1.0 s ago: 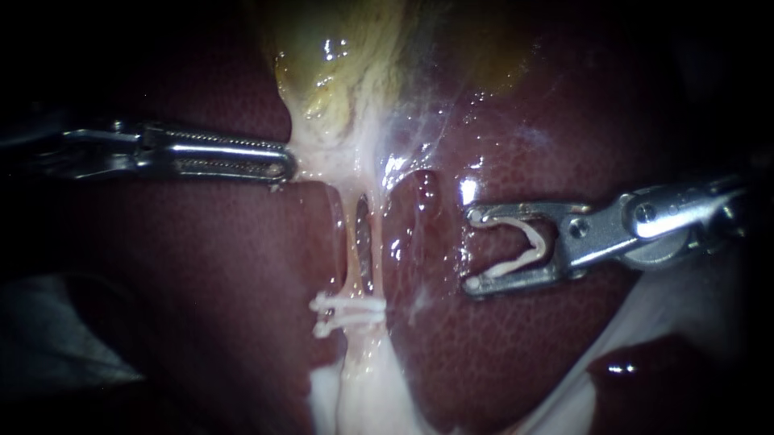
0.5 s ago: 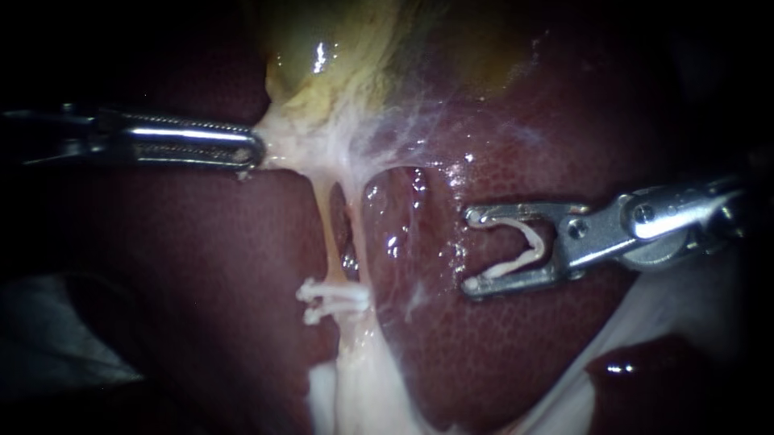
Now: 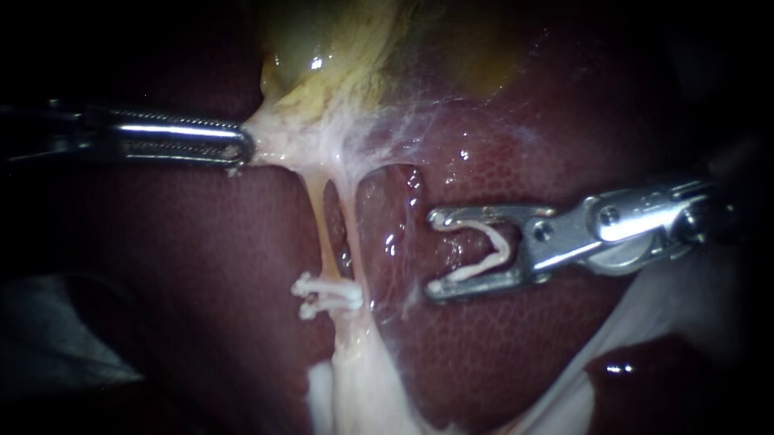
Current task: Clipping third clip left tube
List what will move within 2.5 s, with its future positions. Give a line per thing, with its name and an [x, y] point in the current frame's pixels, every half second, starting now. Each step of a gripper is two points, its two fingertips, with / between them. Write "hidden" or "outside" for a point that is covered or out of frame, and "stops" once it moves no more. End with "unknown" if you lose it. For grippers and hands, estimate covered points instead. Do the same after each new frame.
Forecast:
white surgical clip: [478, 251] [397, 242] [368, 243] [338, 245] [332, 238] [328, 228]
right gripper: [431, 219]/[427, 291] [354, 210]/[345, 278] [325, 216]/[319, 278] [295, 221]/[293, 278] [285, 213]/[285, 267] [283, 219]/[286, 243]

